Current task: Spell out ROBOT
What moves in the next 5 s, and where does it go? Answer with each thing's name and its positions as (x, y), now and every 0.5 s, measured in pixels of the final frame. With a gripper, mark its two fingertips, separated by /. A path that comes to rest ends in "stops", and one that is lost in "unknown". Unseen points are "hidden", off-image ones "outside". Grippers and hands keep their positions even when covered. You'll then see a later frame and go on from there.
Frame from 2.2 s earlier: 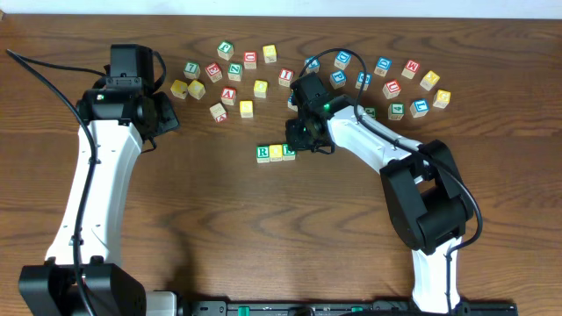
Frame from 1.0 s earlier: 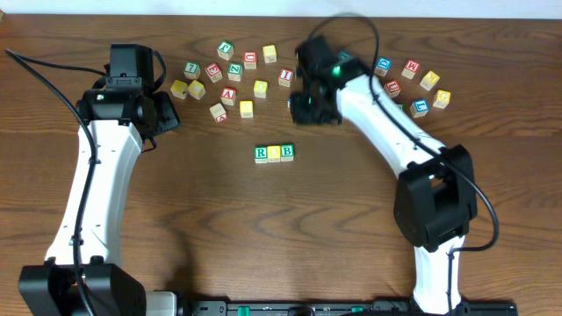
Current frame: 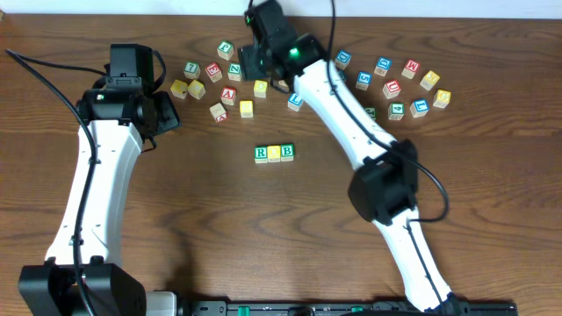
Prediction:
yellow O block: (260, 89) hidden hidden hidden hidden (298, 88) (310, 129) (310, 144) (306, 150) (303, 154) (303, 154)
robot's right gripper: (244, 66)/(267, 62) (249, 71)/(267, 69) (249, 76)/(267, 75) (255, 82)/(266, 82) (259, 87)/(268, 86) (283, 77)/(292, 76) (307, 126)/(315, 125) (304, 139)/(312, 138) (297, 146)/(306, 145) (296, 149)/(308, 147) (306, 152)/(317, 150)

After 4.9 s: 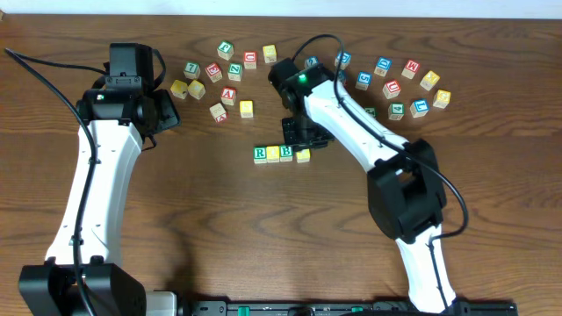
robot's right gripper: (303, 150)/(314, 148) (312, 161)/(319, 160) (303, 164)/(307, 163) (311, 167)/(314, 167) (315, 148)/(318, 147) (305, 145)/(308, 145) (305, 142)/(308, 142) (309, 88)/(327, 88) (316, 69)/(335, 69) (334, 86)/(353, 87) (335, 97)/(350, 98)

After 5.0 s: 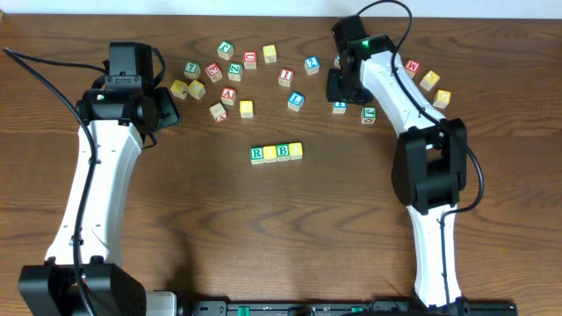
blue T block: (339, 104) (341, 106) (331, 125) (321, 137) (310, 150) (311, 150) (311, 150) (307, 151) stops
robot's left gripper: (132, 119)/(163, 111) (132, 119)/(163, 111) (132, 119)/(163, 111) (132, 119)/(163, 111) (132, 119)/(163, 111) (132, 119)/(163, 111) (132, 120)/(163, 111) (132, 120)/(163, 111) (133, 120)/(163, 111) (166, 131)/(179, 128) (220, 145)/(221, 144)
robot's right gripper: (335, 97)/(350, 98) (339, 100)/(346, 101) (327, 121)/(334, 121) (309, 141)/(316, 140) (305, 145)/(314, 144) (305, 146)/(315, 144) (318, 137)/(328, 135) (322, 149)/(330, 148) (314, 151)/(321, 149) (321, 130)/(333, 129) (340, 120)/(353, 120)

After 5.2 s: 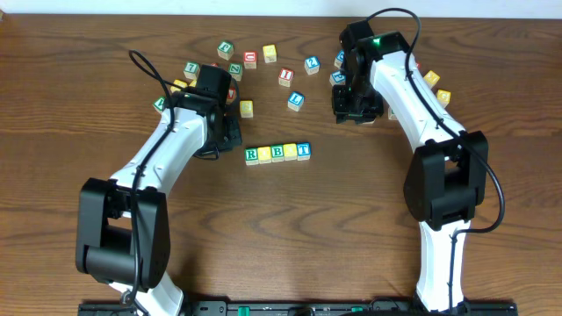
green R block: (251, 156) (251, 156) (252, 157) (257, 158) (264, 158) (269, 159) (270, 158) (267, 154) stops
yellow O block: (264, 155) (264, 155) (265, 155) (270, 156) (276, 157) (281, 157) stops
green B block: (278, 154) (278, 154) (278, 154) (282, 154) (289, 154) (294, 154) stops
yellow O block: (291, 152) (291, 152) (291, 152) (295, 152) (302, 152) stops
blue T block: (303, 151) (303, 151) (304, 151) (308, 151) (315, 151) (320, 151) stops
robot's left gripper: (222, 142)/(224, 142) (233, 144)/(234, 144) (237, 149)/(238, 149) (248, 151)/(249, 151) (253, 148)/(254, 148) (259, 155)/(260, 155) (260, 152)/(261, 152) (256, 148)/(257, 148) stops
robot's right gripper: (339, 120)/(353, 120) (339, 120)/(353, 120) (339, 121)/(354, 121) (339, 122)/(355, 122) (338, 126)/(354, 127) (332, 145)/(342, 145) (329, 148)/(340, 147) (325, 150)/(336, 150) (325, 149)/(332, 149) (323, 149)/(330, 149) (329, 151)/(336, 151)

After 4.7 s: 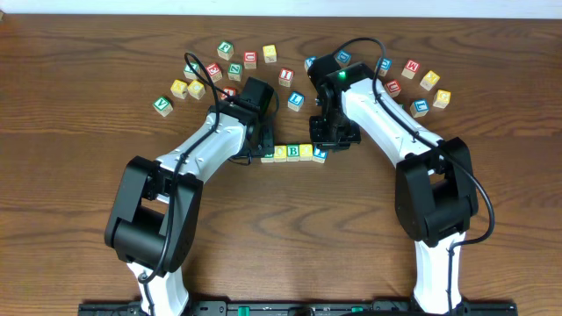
robot's left gripper: (256, 147)/(257, 147) (256, 147)/(258, 147) (256, 148)/(258, 148) (256, 148)/(258, 148) (256, 148)/(258, 148) (255, 149)/(256, 149) (229, 147)/(231, 147) (172, 111)/(176, 111) (144, 121)/(178, 115) (135, 126)/(186, 116) (135, 126)/(186, 116)
robot's right gripper: (323, 150)/(330, 149) (331, 153)/(337, 153) (329, 151)/(334, 151) (328, 149)/(333, 149) (330, 149)/(335, 149) (338, 146)/(344, 146) (340, 141)/(345, 141) (369, 102)/(382, 103) (375, 96)/(404, 99) (370, 95)/(415, 99) (374, 93)/(421, 98)

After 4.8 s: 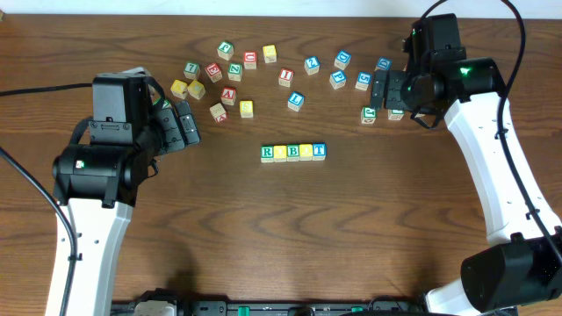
robot's left gripper: (135, 126)/(186, 116) (135, 126)/(186, 116) (135, 126)/(186, 116) (135, 126)/(186, 116) (135, 126)/(186, 116) (135, 126)/(186, 116) (135, 126)/(186, 116) (135, 126)/(186, 116) (136, 126)/(186, 116) (129, 120)/(182, 112) (113, 158)/(167, 150)
robot's right gripper: (374, 93)/(420, 98) (374, 93)/(420, 98) (374, 93)/(421, 97) (375, 74)/(422, 79) (408, 104)/(459, 110) (422, 167)/(469, 175) (412, 175)/(456, 181) stops

